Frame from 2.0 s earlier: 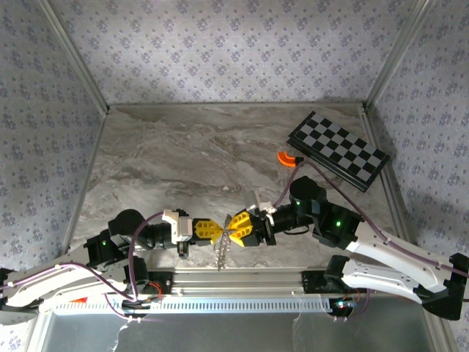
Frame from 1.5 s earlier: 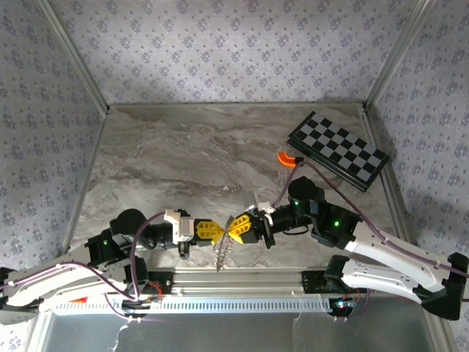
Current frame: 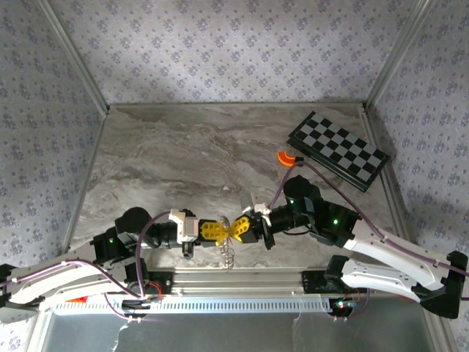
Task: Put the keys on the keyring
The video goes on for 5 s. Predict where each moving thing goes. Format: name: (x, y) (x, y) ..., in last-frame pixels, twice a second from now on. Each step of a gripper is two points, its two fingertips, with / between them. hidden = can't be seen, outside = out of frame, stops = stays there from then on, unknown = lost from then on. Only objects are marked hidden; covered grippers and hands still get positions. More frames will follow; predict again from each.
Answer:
robot's left gripper: (228, 231)/(228, 231) (222, 227)/(222, 227) (221, 225)/(221, 225) (221, 224)/(221, 224) (222, 223)/(222, 223) (226, 226)/(226, 226) (226, 225)/(226, 225) (225, 225)/(225, 225) stops
robot's right gripper: (230, 234)/(230, 234) (237, 239)/(236, 223) (234, 238)/(233, 217) (236, 233)/(238, 201) (238, 232)/(240, 200) (236, 233)/(235, 213) (233, 231)/(233, 220) (229, 230)/(229, 224) (225, 226)/(225, 226) (225, 227)/(225, 227) (227, 230)/(227, 225)

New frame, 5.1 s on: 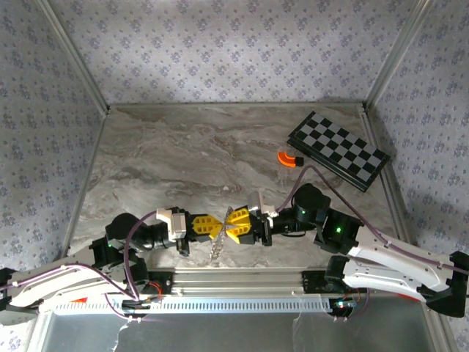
metal keyring disc with small rings: (222, 233) (228, 235) (227, 234) (229, 238) (228, 235) (230, 238) (229, 241) (233, 245) (226, 235) (226, 232) (230, 232)
key with red tag: (226, 230) (229, 232) (229, 232) (229, 233) (229, 235) (232, 236) (232, 235) (234, 230) (236, 227) (236, 225) (237, 222)
robot's right gripper: (227, 232)/(227, 223) (228, 230)/(228, 222) (229, 231)/(228, 223) (229, 233)/(229, 224) (235, 237)/(235, 224) (234, 241)/(234, 225) (230, 240)/(230, 228) (230, 232)/(230, 231) (234, 229)/(235, 228) (236, 226)/(236, 225) (237, 223)/(237, 222)

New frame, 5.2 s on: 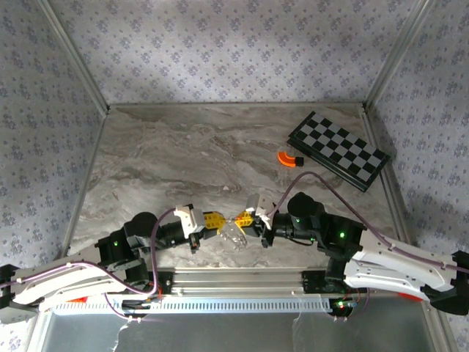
metal keyring disc with small rings: (231, 232) (232, 226) (225, 205) (223, 189) (221, 182) (223, 180) (225, 179) (231, 184) (238, 190) (240, 195) (240, 197)
key with red tag: (237, 221) (237, 211) (236, 201) hidden hidden hidden hidden hidden hidden (252, 223) (253, 223)
robot's left gripper: (224, 219)/(224, 219) (212, 206)/(219, 220) (199, 199)/(218, 224) (189, 200)/(210, 222) (182, 201)/(202, 222) (184, 201)/(204, 223) (190, 200)/(211, 222) stops
robot's right gripper: (236, 221)/(237, 220) (236, 209)/(236, 208) (236, 190)/(237, 190) (226, 174)/(226, 173) (219, 172)/(220, 172) (222, 172)/(222, 171) (232, 179)/(232, 178) (243, 194)/(244, 194) (249, 205)/(250, 204) (251, 213)/(251, 213) (247, 218)/(249, 217)

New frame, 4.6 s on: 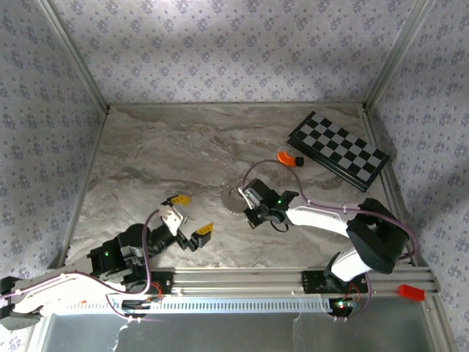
robot's left gripper: (191, 200)/(212, 222) (191, 200)/(212, 222) (191, 199)/(212, 221) (183, 195)/(207, 214) (148, 190)/(178, 197) (128, 194)/(158, 194) (124, 196)/(153, 196) (124, 196)/(152, 195) (122, 188)/(149, 185) (126, 178)/(153, 175) (129, 175)/(155, 171)
robot's right gripper: (250, 214)/(250, 214) (249, 225)/(252, 223) (248, 227)/(258, 221) (256, 217)/(277, 205) (278, 197)/(303, 191) (299, 190)/(326, 190) (308, 186)/(336, 186) (309, 188)/(336, 188) (305, 171)/(332, 172) (313, 170)/(339, 171) (317, 167)/(343, 169)

